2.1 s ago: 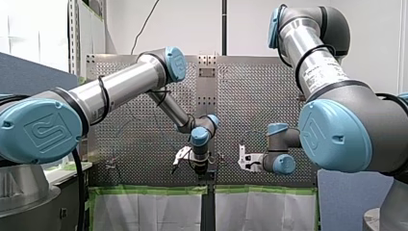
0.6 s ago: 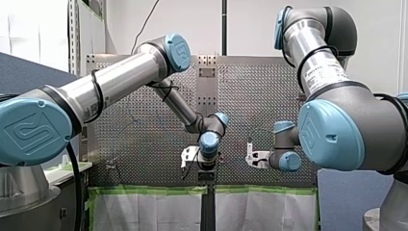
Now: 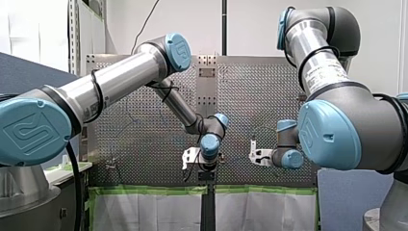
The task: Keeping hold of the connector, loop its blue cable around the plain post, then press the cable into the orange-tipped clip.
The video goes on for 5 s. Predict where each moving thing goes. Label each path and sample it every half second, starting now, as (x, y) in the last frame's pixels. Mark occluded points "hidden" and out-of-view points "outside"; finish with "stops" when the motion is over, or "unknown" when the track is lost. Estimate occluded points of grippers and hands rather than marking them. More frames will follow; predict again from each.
robot's left gripper: (210, 166) (211, 164) (213, 160) (212, 160) (212, 161) (211, 160) (209, 157) (208, 153) stops
robot's right gripper: (260, 156) (260, 155) (260, 155) (261, 154) (262, 159) (262, 159) (262, 156) (264, 152) (265, 149) stops

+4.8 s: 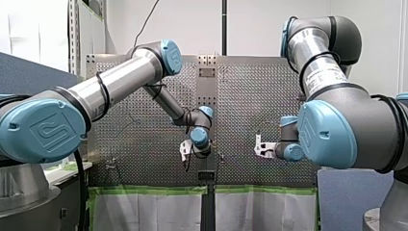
robot's left gripper: (207, 151) (204, 155) (210, 149) (212, 162) (214, 161) (215, 161) (216, 160) (216, 160) (215, 160) (216, 160) (215, 156)

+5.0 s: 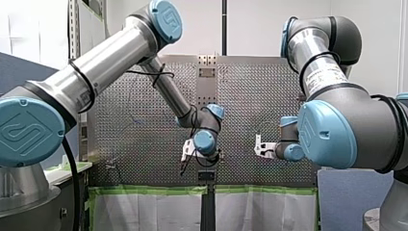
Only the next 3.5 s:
robot's left gripper: (215, 156) (214, 143) (208, 131) (201, 122) stops

